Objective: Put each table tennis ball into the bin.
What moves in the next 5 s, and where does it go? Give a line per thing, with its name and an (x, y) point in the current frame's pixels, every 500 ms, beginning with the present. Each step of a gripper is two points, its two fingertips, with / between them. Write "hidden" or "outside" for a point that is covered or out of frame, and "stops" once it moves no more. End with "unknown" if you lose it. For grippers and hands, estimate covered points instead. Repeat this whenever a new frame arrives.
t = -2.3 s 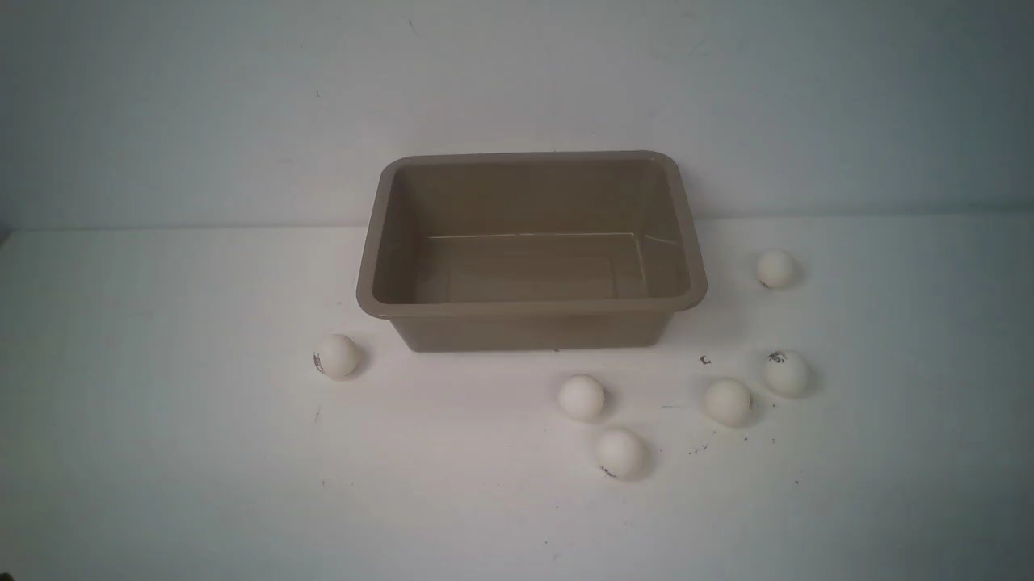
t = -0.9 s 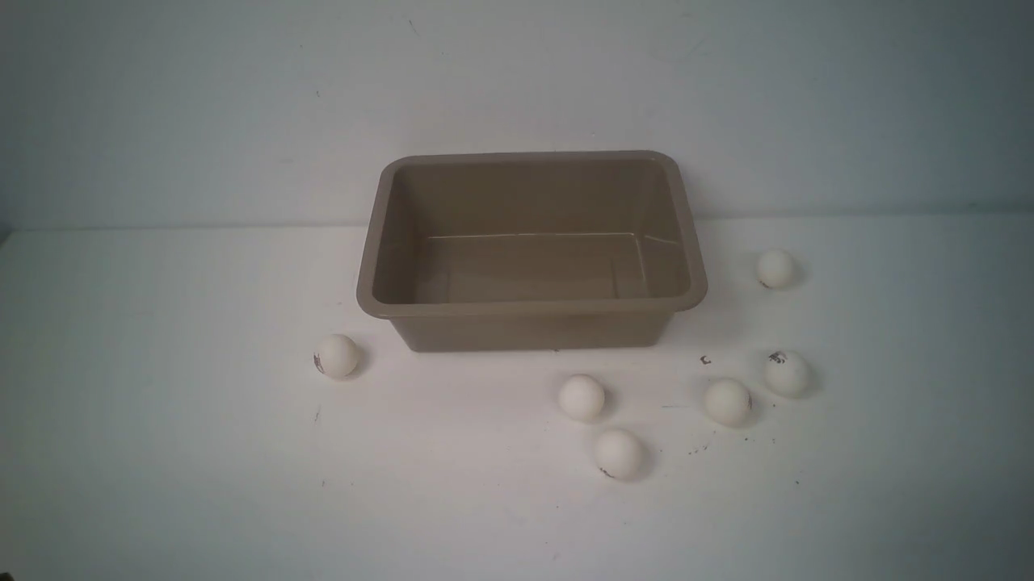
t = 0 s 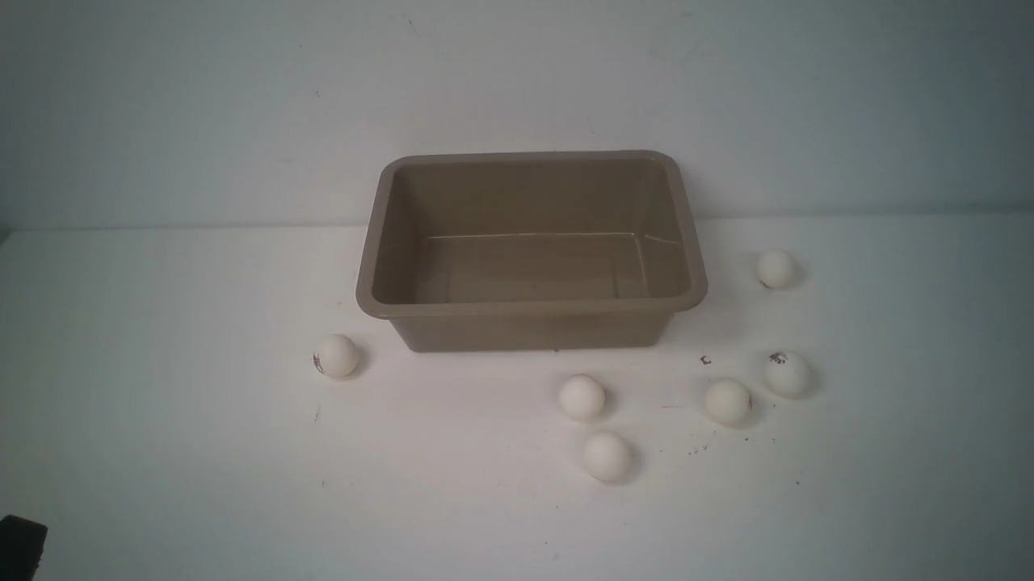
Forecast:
white table tennis ball: (607, 457) (590, 462) (572, 465) (547, 468) (522, 472) (500, 476) (480, 480) (477, 333) (482, 247) (516, 285) (543, 274)
robot's left gripper: (33, 537)/(33, 535) (5, 521)/(8, 520) (231, 450)/(237, 452) (403, 428)/(435, 444) (486, 438)/(523, 471) (478, 459)/(521, 495) (468, 462)/(506, 492) (475, 370)/(507, 397) (476, 223)/(506, 245) (448, 242)/(490, 274) (275, 160)/(326, 179)
robot's right gripper: outside outside (903, 353)/(905, 353) (934, 321)/(935, 320) (931, 329)/(933, 328) (931, 331)/(932, 331) (931, 332)/(932, 332) (931, 332)/(932, 331) (931, 332)/(932, 331) (928, 341)/(930, 341) (929, 340)/(930, 339)

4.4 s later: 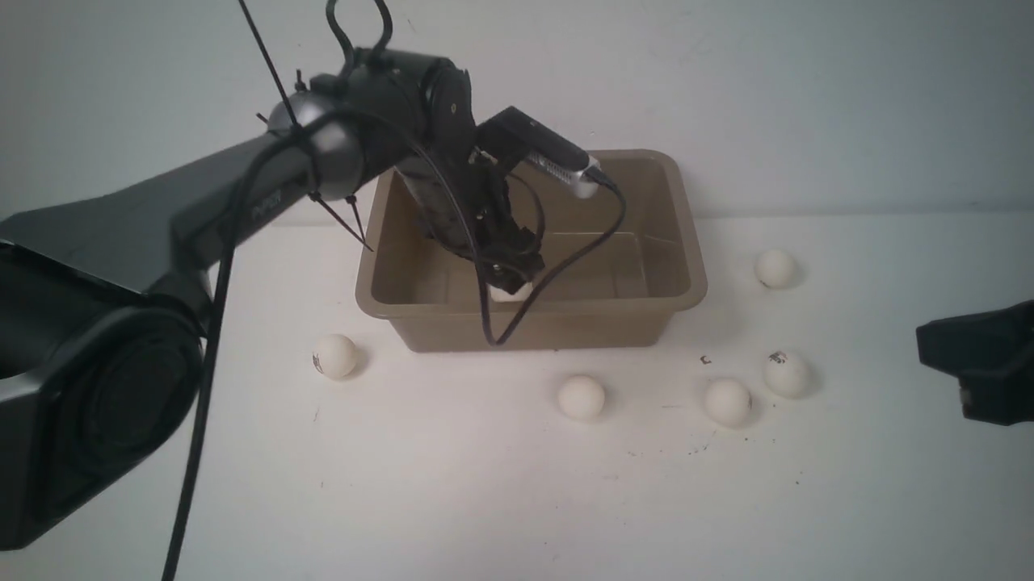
white table tennis ball: (511, 287) (538, 276) (556, 267) (562, 259) (567, 252) (557, 263) (548, 272) stops
white table tennis ball: (336, 357) (336, 357) (336, 357) (336, 357) (336, 357) (320, 357) (304, 358) hidden (450, 280) (488, 271) (526, 251)
robot's left gripper: (474, 251)/(516, 282) (291, 136)/(343, 159) (269, 309)/(309, 327) (285, 318)/(321, 342) (310, 334)/(345, 356) (324, 346)/(360, 365) (289, 348)/(317, 360) (418, 198)/(449, 216) (443, 225)/(487, 250) (401, 88)/(440, 117) (182, 36)/(237, 83)
robot's right gripper: (928, 341)/(930, 341) (929, 340)/(930, 339) (930, 336)/(931, 335) (930, 336)/(931, 335) (930, 336)/(931, 335) (932, 328)/(934, 327) (935, 318)/(937, 318) (939, 305)/(941, 305) (933, 319)/(937, 318) (862, 284)/(889, 279) (801, 200)/(840, 191)

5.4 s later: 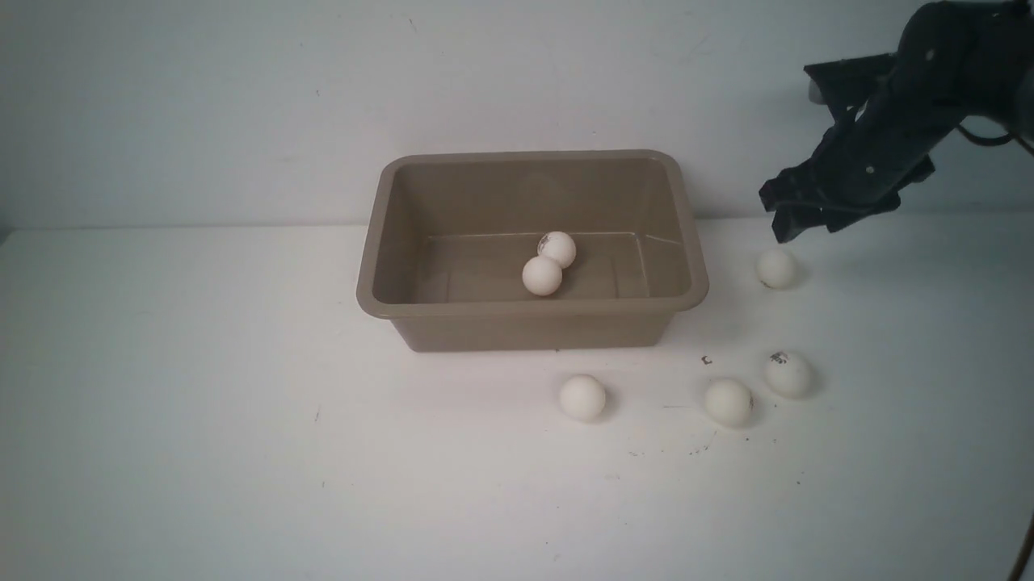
white table tennis ball: (557, 250) (579, 261) (590, 268) (588, 270) (580, 270) stops
white table tennis ball: (775, 270) (778, 272) (760, 230) (714, 123) hidden (572, 299) (562, 300) (557, 302) stops
robot's right gripper: (780, 233)/(822, 224) (765, 265)/(806, 256) (755, 272)/(789, 264) (681, 133)/(716, 126) (543, 264)/(574, 245) (577, 195)/(609, 175) (749, 150)/(749, 150) (773, 333)/(791, 326) (768, 324)/(820, 304) (770, 352)/(820, 334) (761, 380)/(809, 363)

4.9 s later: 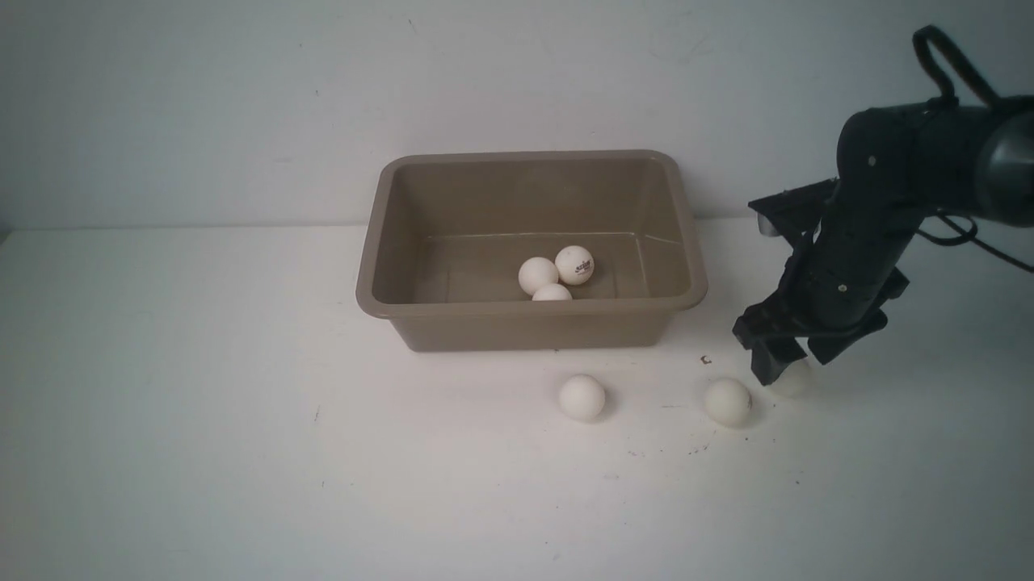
white table tennis ball: (788, 374) (789, 351) (763, 259) (659, 239) (635, 284) (614, 239) (593, 231) (588, 233) stops
robot's right gripper: (763, 374)/(812, 356) (770, 379)/(806, 364) (730, 223)/(769, 208) (637, 243)/(675, 227) (675, 219)/(703, 205) (750, 323)/(776, 310) (721, 403)/(767, 378) (707, 408)/(753, 381) (708, 394)/(737, 377) (710, 390)/(734, 376) (711, 413)/(744, 392)

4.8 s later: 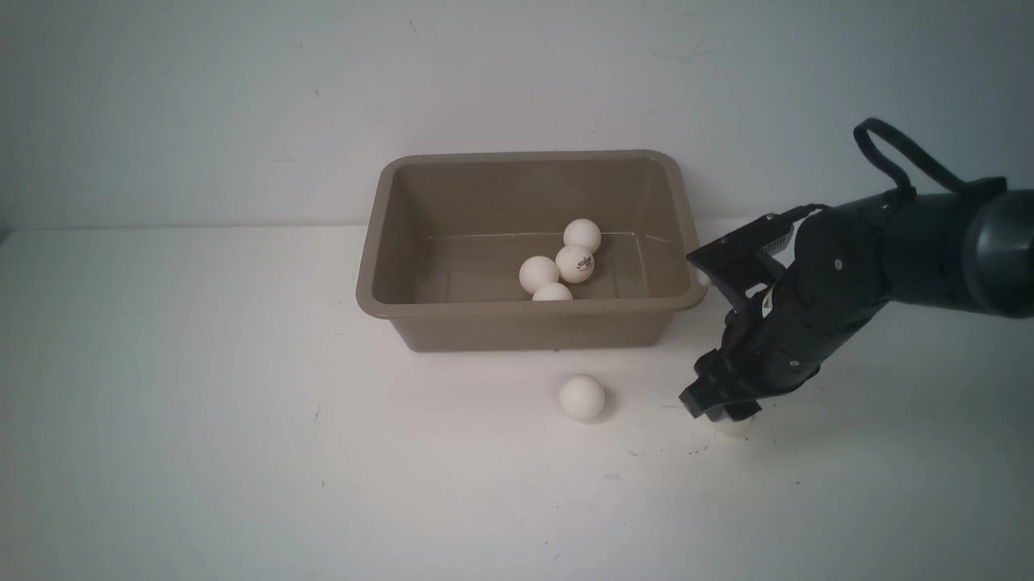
white table tennis ball: (732, 415) (724, 409) (698, 327) (669, 226) hidden hidden hidden hidden hidden hidden hidden
robot's right gripper: (711, 406)/(744, 386) (704, 410)/(737, 390) (733, 392)/(769, 370) (649, 224)/(686, 202) (593, 249)/(640, 224) (590, 240)/(646, 216) (484, 360)/(538, 324) (566, 399)/(616, 360) (553, 399)/(601, 362) (553, 402)/(601, 370) (561, 422)/(594, 400)

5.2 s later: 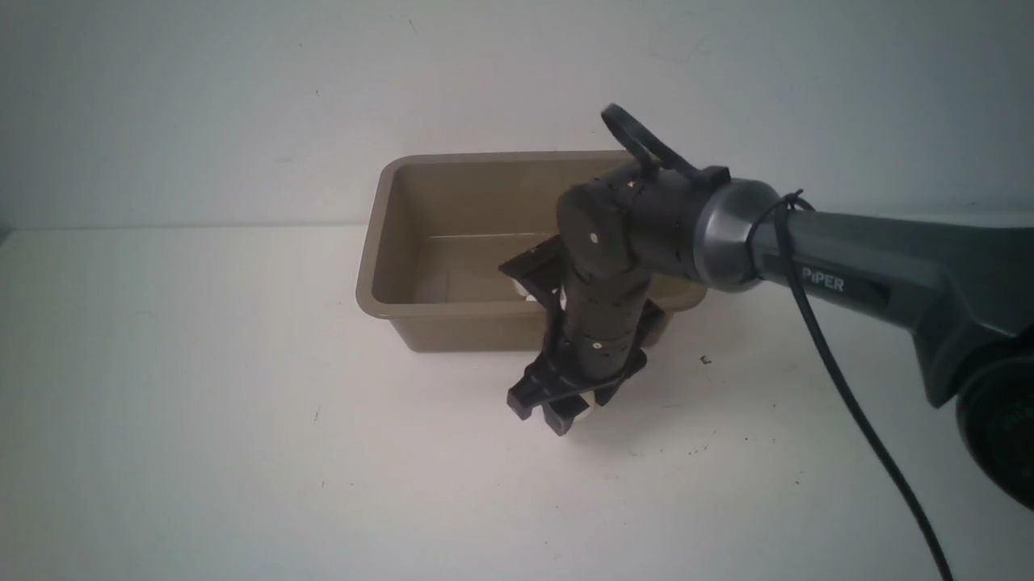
white table tennis ball: hidden (585, 313) (585, 313) (581, 314) (575, 315) (568, 316) stops
white table tennis ball: (577, 400) hidden (570, 194) (583, 210) (605, 238) (626, 266) (626, 263) (623, 263) (622, 265) stops
robot's right gripper: (558, 422)/(591, 399) (424, 230)/(460, 199) (518, 164)/(557, 147) (527, 229)/(576, 214) (603, 24)/(605, 23) outside (954, 248)/(955, 247) (1025, 399)/(1026, 399) (1019, 451)/(1020, 451) stops

